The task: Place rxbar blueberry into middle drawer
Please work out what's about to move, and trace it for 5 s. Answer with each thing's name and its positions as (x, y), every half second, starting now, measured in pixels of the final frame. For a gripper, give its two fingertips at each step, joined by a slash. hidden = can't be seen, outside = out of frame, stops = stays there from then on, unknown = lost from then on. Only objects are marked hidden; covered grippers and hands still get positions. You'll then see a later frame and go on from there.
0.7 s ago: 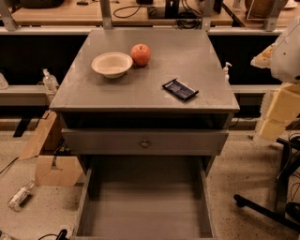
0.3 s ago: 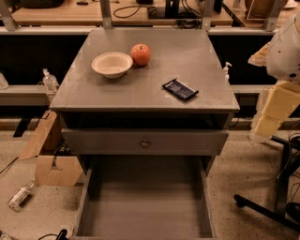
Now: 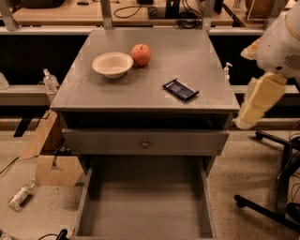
dark blue rxbar blueberry bar: (180, 90) (180, 90) (180, 90) (180, 90) (180, 90) (180, 90) (180, 90) (180, 90) (180, 90) (184, 89) (188, 87)
robot gripper with yellow fingers: (242, 125)/(243, 54) (227, 106)/(240, 46) (220, 96)/(240, 43) (213, 95)/(236, 46) (191, 97)/(214, 56) (175, 92)/(197, 56) (169, 94)/(190, 60) (171, 100)/(189, 68) (174, 101)/(189, 75) (180, 98)/(190, 81) (185, 96)/(192, 84)

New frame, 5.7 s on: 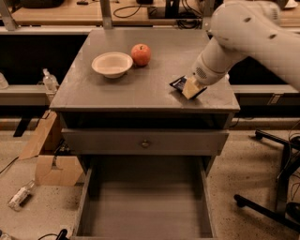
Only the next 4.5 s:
dark blue rxbar blueberry bar: (188, 88) (205, 100) (221, 124) (230, 146) (226, 153) (220, 166) (205, 180) (184, 187) (174, 189) (170, 191)
robot gripper with yellow fingers: (186, 97)/(193, 84) (206, 111)/(213, 98) (225, 135)/(232, 121) (236, 155)/(242, 141) (232, 162)/(237, 149) (225, 174)/(231, 162) (209, 189)/(213, 178) (189, 196)/(192, 186) (179, 198)/(182, 187) (174, 199)/(178, 189)

